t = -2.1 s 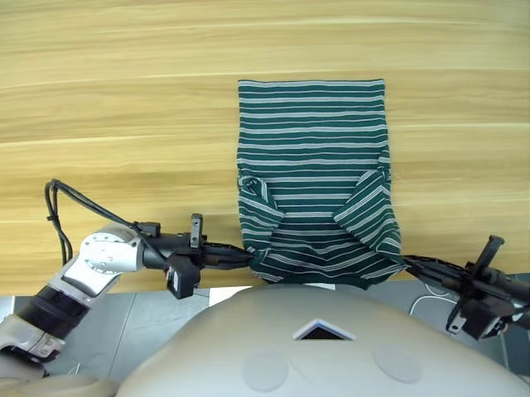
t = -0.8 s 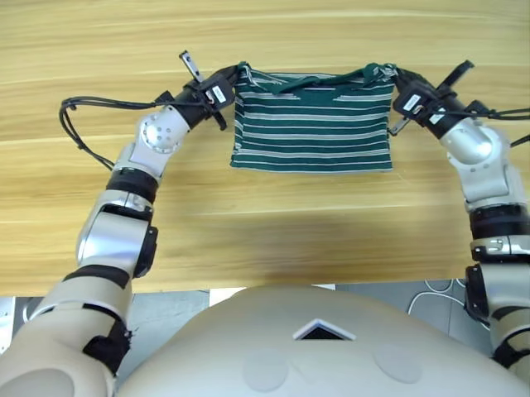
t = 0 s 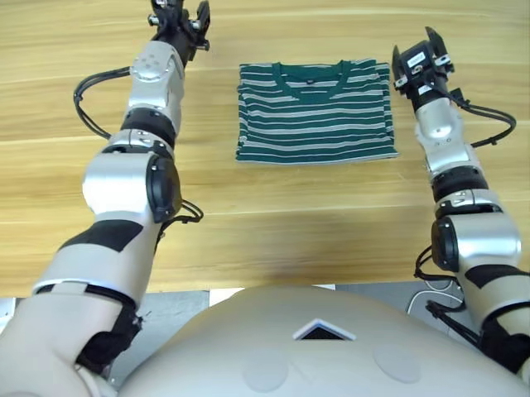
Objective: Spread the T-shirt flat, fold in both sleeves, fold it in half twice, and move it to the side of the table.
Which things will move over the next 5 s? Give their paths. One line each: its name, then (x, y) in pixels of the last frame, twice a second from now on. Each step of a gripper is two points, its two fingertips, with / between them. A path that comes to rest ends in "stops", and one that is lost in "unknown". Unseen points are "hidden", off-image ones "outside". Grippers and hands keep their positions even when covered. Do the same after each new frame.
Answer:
green striped T-shirt: (315, 113) (319, 116) (294, 146) (291, 139) (320, 131) (325, 135) (315, 167) (304, 173) (303, 154) stops
left gripper: (166, 0)/(205, 0) (150, 38)/(206, 42) (130, 17)/(198, 24) (102, 14)/(164, 13) (119, 26)/(179, 28) (147, 19)/(203, 31) (156, 19)/(211, 34) (163, 19)/(217, 37) (181, 31)/(230, 60) (248, 87)/(275, 159) (254, 140)/(264, 195)
right gripper: (396, 45)/(426, 26) (378, 139)/(393, 108) (291, 174)/(301, 121) (218, 128)/(216, 93) (231, 17)/(272, 0) (321, 134)/(328, 103) (296, 145)/(304, 116) (280, 138)/(288, 109) (295, 122)/(313, 86) (328, 143)/(352, 92) (344, 185)/(355, 137)

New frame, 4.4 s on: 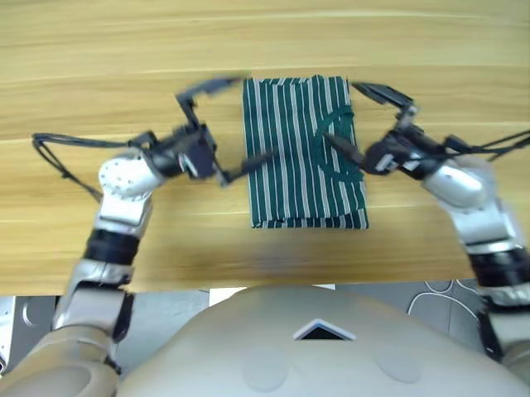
green striped T-shirt: (303, 154) (303, 155) (302, 155) (301, 156) (300, 158) (300, 160) (301, 165) (302, 169) (298, 156) (294, 154) (287, 142)
left gripper: (247, 76)/(277, 151) (253, 129)/(266, 187) (260, 183)/(256, 224) (259, 202)/(255, 227) (257, 212)/(256, 223) (254, 198)/(253, 203) (249, 167)/(248, 174) (243, 136)/(243, 145) (239, 127)/(240, 134) (239, 121)/(246, 133) (226, 83)/(249, 104)
right gripper: (325, 135)/(351, 84) (341, 177)/(355, 128) (357, 219)/(358, 173) (354, 224)/(353, 194) (346, 221)/(346, 208) (348, 207)/(348, 201) (358, 186)/(358, 179) (367, 165)/(367, 157) (355, 140)/(356, 133) (344, 134)/(350, 120) (343, 116)/(368, 84)

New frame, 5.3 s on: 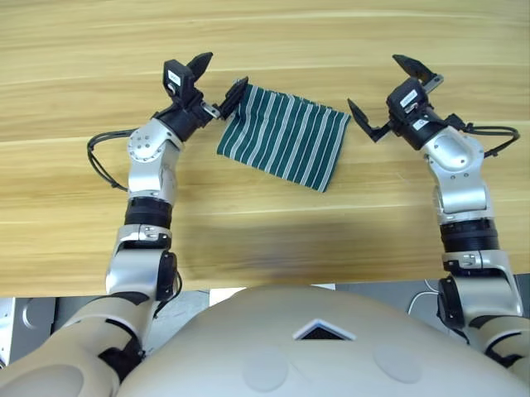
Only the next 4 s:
green striped T-shirt: (285, 136) (287, 136) (286, 129) (342, 122) (398, 115) (454, 108) (486, 130) (499, 138) (499, 138)
left gripper: (212, 53)/(248, 77) (219, 89)/(250, 134) (215, 81)/(247, 126) (202, 74)/(236, 111) (189, 67)/(225, 95) (176, 60)/(214, 80) (173, 63)/(217, 86) (161, 70)/(210, 84) (144, 78)/(194, 78)
right gripper: (348, 98)/(393, 55) (262, 96)/(287, 29) (252, 98)/(277, 48) (310, 95)/(344, 51) (369, 91)/(412, 54) (427, 87)/(480, 57) (481, 47)/(510, 16) (447, 47)/(476, 25) (355, 73)/(400, 66)

